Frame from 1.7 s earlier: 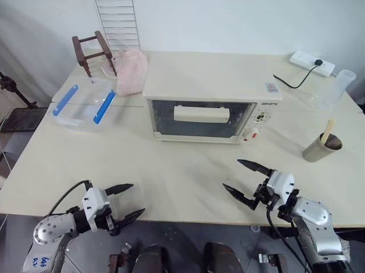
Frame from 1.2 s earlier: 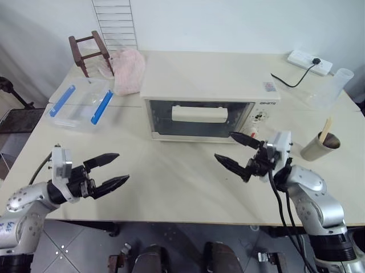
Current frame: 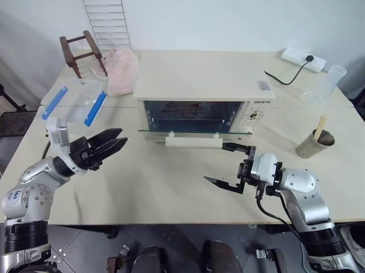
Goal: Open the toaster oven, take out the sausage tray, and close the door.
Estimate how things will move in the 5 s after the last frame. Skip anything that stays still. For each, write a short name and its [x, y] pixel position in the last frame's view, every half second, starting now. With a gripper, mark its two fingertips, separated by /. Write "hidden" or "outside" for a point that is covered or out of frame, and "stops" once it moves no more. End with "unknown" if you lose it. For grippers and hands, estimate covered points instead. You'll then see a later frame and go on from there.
glass toaster oven door with white handle: [194, 135] [196, 139] [196, 144] [193, 152] [190, 160] [188, 163] [188, 164] [186, 164] [186, 166] [194, 169] [197, 168]
ridged metal baking tray: [192, 105] [194, 105] [195, 105] [192, 105] [190, 105] [189, 105] [188, 105] [186, 107] [185, 116] [192, 132] [200, 145]
red sausage: hidden hidden hidden hidden hidden hidden hidden hidden hidden [207, 121] [214, 129]
left gripper: [122, 129]/[128, 138] [145, 125]/[148, 130] [153, 126]/[157, 130] [141, 132]/[150, 142] [129, 139]/[143, 153] [113, 141]/[132, 157] [117, 140]/[135, 156] [123, 138]/[140, 154] [129, 138]/[145, 154] [135, 142]/[149, 158] [142, 145]/[150, 157]
right gripper: [212, 144]/[204, 177] [215, 149]/[208, 179] [213, 145]/[205, 174] [204, 130]/[194, 158] [194, 115]/[183, 142] [190, 103]/[184, 121] [190, 107]/[186, 116] [187, 113]/[186, 116] [187, 124]/[188, 128] [197, 143]/[198, 147] [206, 155]/[209, 160]

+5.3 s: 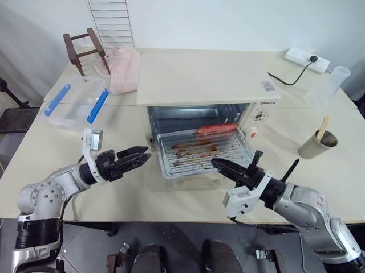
glass toaster oven door with white handle: [196, 168] [196, 168] [196, 168] [196, 168] [195, 167] [195, 167] [195, 167] [195, 167] [197, 157] [198, 128] [201, 125]
ridged metal baking tray: [205, 150] [196, 155] [192, 155] [179, 158] [144, 170] [125, 181] [104, 178] [76, 162] [81, 158] [92, 165] [109, 188]
red sausage: [217, 129] [204, 130] [200, 131] [193, 138] [171, 164] [150, 171] [129, 163] [97, 144] [88, 136] [101, 141] [116, 158]
left gripper: [148, 148]/[151, 155] [159, 152]/[158, 155] [170, 155]/[168, 158] [161, 160]/[160, 163] [130, 173]/[129, 177] [104, 184]/[104, 188] [85, 186]/[87, 190] [61, 176]/[64, 180] [66, 170]/[68, 174] [75, 175]/[77, 179] [88, 192]/[90, 195]
right gripper: [211, 160]/[213, 164] [201, 163]/[204, 166] [198, 164]/[200, 167] [215, 159]/[213, 170] [253, 151]/[241, 173] [252, 164]/[247, 173] [243, 172]/[243, 174] [239, 173]/[239, 174] [234, 163]/[234, 165] [244, 136]/[244, 141] [247, 163]/[244, 179]

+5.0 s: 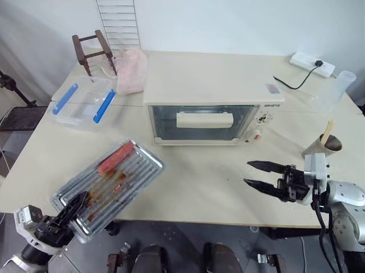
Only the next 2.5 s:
glass toaster oven door with white handle: [201, 125] [207, 125] [213, 125] [220, 127] [209, 126] [207, 125]
ridged metal baking tray: [109, 188] [156, 188] [194, 181] [208, 182] [201, 181] [200, 183]
red sausage: [116, 158] [169, 162] [213, 167] [225, 171] [218, 168] [217, 168]
left gripper: [88, 192]/[90, 195] [134, 181]/[133, 185] [175, 170]/[173, 173] [191, 168]/[188, 171] [179, 171]/[176, 177] [119, 162]/[123, 185]
right gripper: [247, 163]/[244, 179] [258, 167]/[252, 198] [281, 183]/[271, 214] [283, 184]/[273, 216] [283, 187]/[274, 218] [278, 175]/[268, 207]

